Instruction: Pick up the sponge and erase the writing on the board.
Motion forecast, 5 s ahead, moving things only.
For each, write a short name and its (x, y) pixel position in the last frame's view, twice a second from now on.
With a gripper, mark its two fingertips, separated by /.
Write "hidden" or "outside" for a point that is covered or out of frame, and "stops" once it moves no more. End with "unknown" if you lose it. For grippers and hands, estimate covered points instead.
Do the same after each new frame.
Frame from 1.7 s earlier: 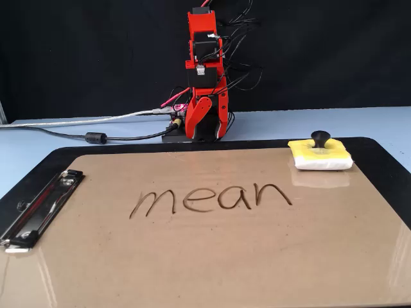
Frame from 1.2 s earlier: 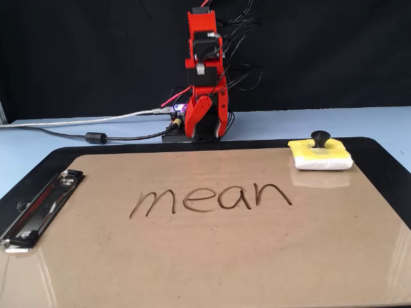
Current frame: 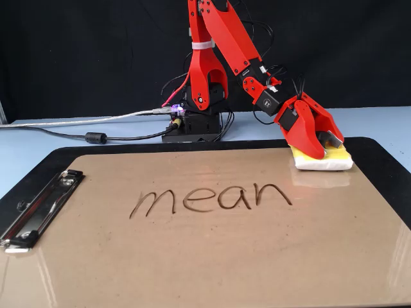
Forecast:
yellow and white sponge with black knob: (320, 153) (303, 122) (242, 133) (152, 173) (142, 194) (170, 173) (176, 186) (180, 193) (194, 176) (197, 186) (204, 202)
red robot gripper: (322, 157)/(339, 145) (310, 124)/(322, 117) (243, 136)/(254, 134) (139, 178)/(152, 181) (124, 193)/(136, 197) (153, 173)/(163, 175) (159, 186)/(171, 187) (165, 193)/(177, 194) (182, 177)/(194, 178) (185, 188)/(197, 189) (194, 204)/(207, 205)

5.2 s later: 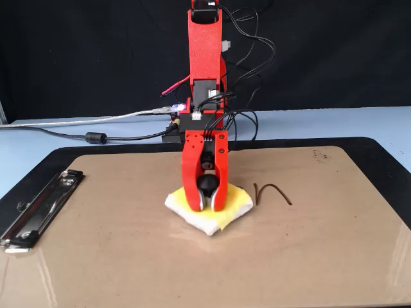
yellow and white sponge with black knob: (209, 206) (210, 185) (210, 163) (221, 170) (234, 183) (248, 197) (245, 188) (241, 180) (239, 173) (240, 178) (241, 182)
red robot gripper: (200, 210)/(213, 210) (201, 189)/(213, 189) (202, 168)/(213, 168) (215, 175)/(226, 174) (231, 189)/(243, 188) (247, 203)/(259, 201) (244, 193)/(256, 191) (240, 184)/(252, 182) (237, 177)/(249, 175) (238, 182)/(250, 180) (238, 186)/(251, 184)

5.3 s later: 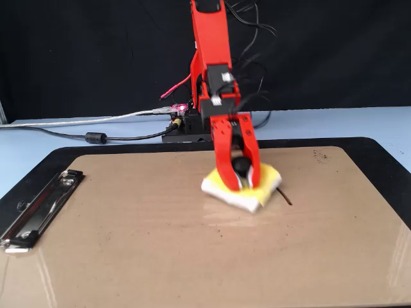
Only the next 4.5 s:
yellow and white sponge with black knob: (241, 184) (268, 198) (293, 202) (290, 184) (268, 162) (274, 155) (296, 154) (317, 152) (322, 152) (322, 152)
red robot gripper: (239, 189)/(251, 187) (271, 203)/(282, 200) (299, 206)/(311, 203) (296, 187)/(308, 183) (273, 166)/(284, 162) (281, 159)/(292, 155) (253, 137)/(274, 133) (225, 115)/(257, 112) (197, 131)/(226, 131) (191, 136)/(218, 137)

